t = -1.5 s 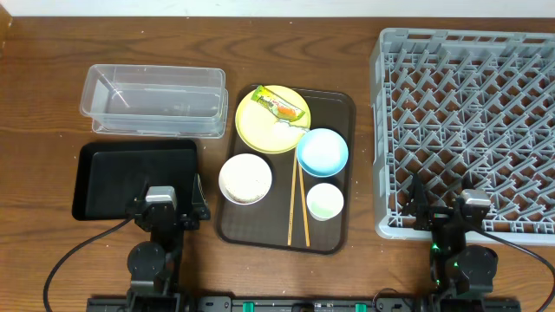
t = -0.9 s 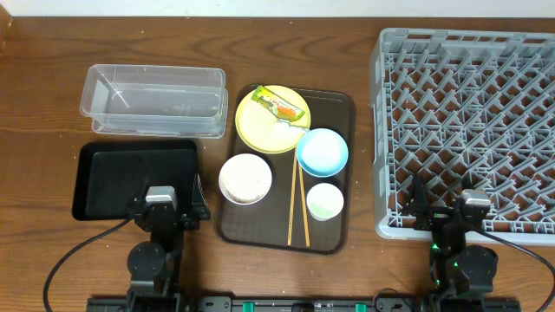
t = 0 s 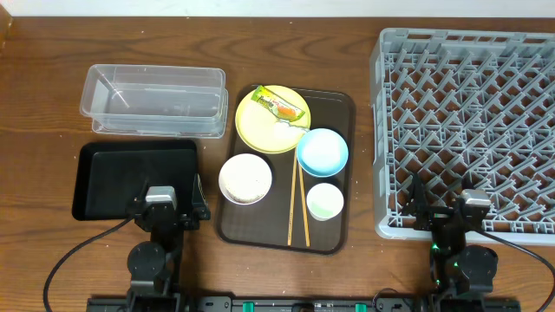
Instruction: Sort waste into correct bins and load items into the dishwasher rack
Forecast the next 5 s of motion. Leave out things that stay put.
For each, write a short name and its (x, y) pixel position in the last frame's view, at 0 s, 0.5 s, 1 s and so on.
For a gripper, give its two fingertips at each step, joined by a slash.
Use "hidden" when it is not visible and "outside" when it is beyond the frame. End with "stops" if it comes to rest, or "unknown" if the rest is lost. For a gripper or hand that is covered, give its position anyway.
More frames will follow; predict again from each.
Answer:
crumpled white tissue: (286, 128) (286, 128) (286, 128) (286, 128) (286, 128) (286, 128) (286, 128) (286, 128) (286, 129) (269, 117) (229, 81)
robot's left gripper: (151, 178)/(197, 177) (151, 178)/(198, 177) (156, 175)/(201, 173) (158, 138)/(204, 136) (165, 139)/(210, 138) (209, 106)/(252, 111) (257, 116)/(295, 113) (266, 131)/(300, 123) (276, 130)/(291, 126) (280, 132)/(282, 132) (205, 78)/(207, 77)
robot's right gripper: (416, 175)/(462, 179) (416, 174)/(462, 179) (417, 174)/(463, 178) (419, 157)/(467, 163) (418, 131)/(465, 137) (417, 128)/(464, 134) (414, 137)/(461, 144) stops

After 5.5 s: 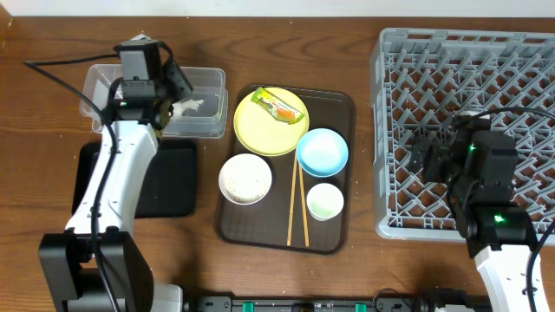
green and orange snack wrapper: (277, 106) (277, 106) (277, 106) (278, 107) (279, 108) (264, 98) (209, 99) (186, 97) stops
robot's left gripper: (164, 83)/(184, 73) (241, 96)/(265, 92) (262, 118)/(285, 112) (268, 115)/(285, 110) (276, 114)/(277, 114) (252, 104)/(253, 104) (182, 83)/(184, 83) (172, 101)/(188, 95) (235, 146)/(256, 146) (262, 170)/(283, 174) (271, 187)/(283, 190)

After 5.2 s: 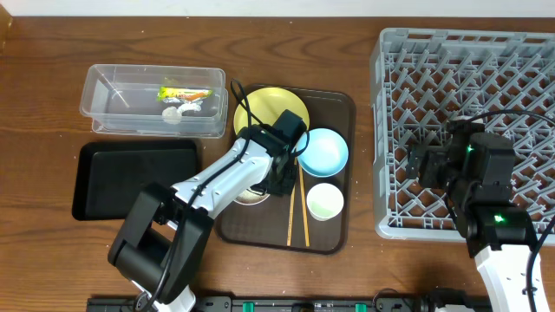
white bowl: (247, 179) (233, 173) (213, 166) (198, 164) (183, 162) (181, 161) (183, 156) (185, 149) (184, 144) (175, 145) (165, 145)
pile of rice: (247, 183) (233, 177) (212, 169) (194, 171) (175, 174) (169, 180) (171, 180) (175, 178) stops
robot's left gripper: (274, 188)/(280, 189) (273, 188)/(274, 188) (234, 160)/(235, 160) (192, 148)/(193, 148) (178, 146)/(178, 146) (179, 147)/(179, 146) (179, 141)/(179, 141) (177, 131)/(176, 130) (175, 128)/(174, 127) (153, 130)/(153, 130) (151, 134)/(150, 133)

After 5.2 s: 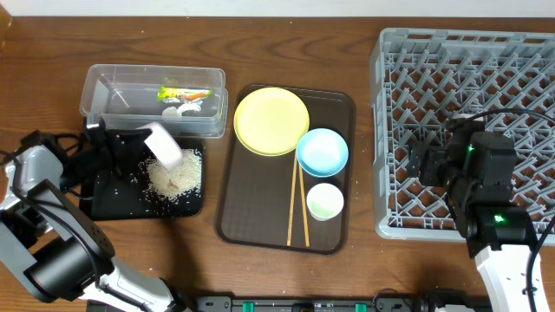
white bowl: (161, 146) (171, 148) (181, 150) (201, 157) (240, 177) (267, 179) stops
pale green cup: (324, 202) (324, 202) (324, 202) (324, 202) (324, 202) (324, 202) (324, 202) (324, 202) (321, 204) (307, 120) (325, 124)
robot's left gripper: (149, 132)/(149, 131) (149, 128)/(148, 128) (151, 128)/(151, 127) (203, 144)/(204, 143) (262, 175)/(263, 175) (264, 176)/(280, 179) (281, 173)/(303, 177) (301, 190)/(320, 199) (308, 198)/(309, 198) (291, 120)/(292, 120) (311, 131)/(311, 131)
robot's right gripper: (410, 144)/(453, 148) (411, 143)/(455, 147) (411, 143)/(456, 147) (413, 140)/(457, 143) (413, 139)/(458, 142) (413, 139)/(458, 142) (413, 139)/(458, 142) (413, 139)/(458, 142) (413, 138)/(459, 142) (395, 125)/(439, 123) (347, 154)/(363, 129)

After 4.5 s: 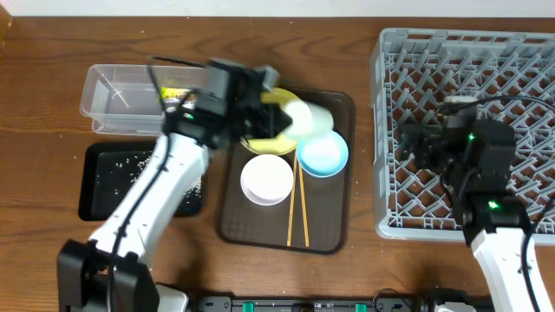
pale green cup: (307, 120) (325, 124) (337, 132) (344, 136) (344, 133) (362, 113) (429, 107) (495, 159) (491, 169) (486, 178) (485, 182)
robot's left gripper: (291, 120)/(292, 120) (311, 131)/(311, 131) (326, 141)/(326, 140) (329, 143)/(329, 143) (327, 146)/(331, 140) (293, 154)/(308, 147) (259, 134)/(279, 131) (254, 136)/(275, 133) (253, 136)/(275, 133) (246, 142)/(271, 138) (222, 153)/(251, 149)
robot's right gripper: (395, 125)/(439, 123) (347, 154)/(363, 129) (348, 160)/(353, 131) (348, 157)/(352, 134) (349, 152)/(353, 134) (360, 127)/(372, 118) (433, 115)/(458, 117) (493, 155)/(520, 166) (481, 169)/(507, 181) (467, 161)/(504, 179) (399, 94)/(430, 90)

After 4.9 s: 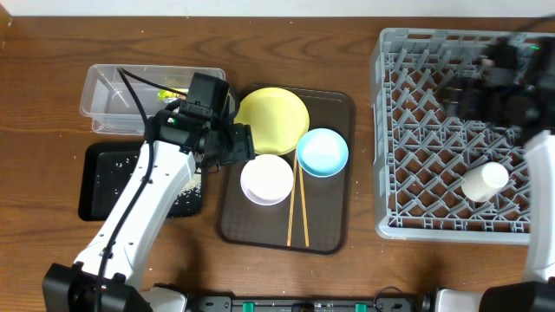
light blue bowl: (322, 153) (322, 153) (322, 153) (329, 146) (398, 83) (468, 20) (453, 47) (437, 55) (421, 67) (412, 76) (412, 76)
robot's left gripper: (224, 153)/(253, 148) (220, 155)/(249, 150) (219, 155)/(249, 150) (219, 155)/(249, 150) (219, 155)/(249, 150) (219, 155)/(249, 150) (219, 155)/(249, 151) (219, 155)/(249, 150) (219, 155)/(249, 150) (219, 155)/(249, 150) (189, 171)/(218, 158)
robot's right gripper: (426, 91)/(459, 92) (338, 126)/(361, 115) (341, 148)/(349, 144) (351, 134)/(351, 134) (441, 14)/(441, 14) (488, 29)/(488, 29) (479, 53)/(479, 53) (453, 62)/(454, 62) (425, 77)/(444, 74) (389, 60)/(421, 58) (305, 128)/(330, 119)

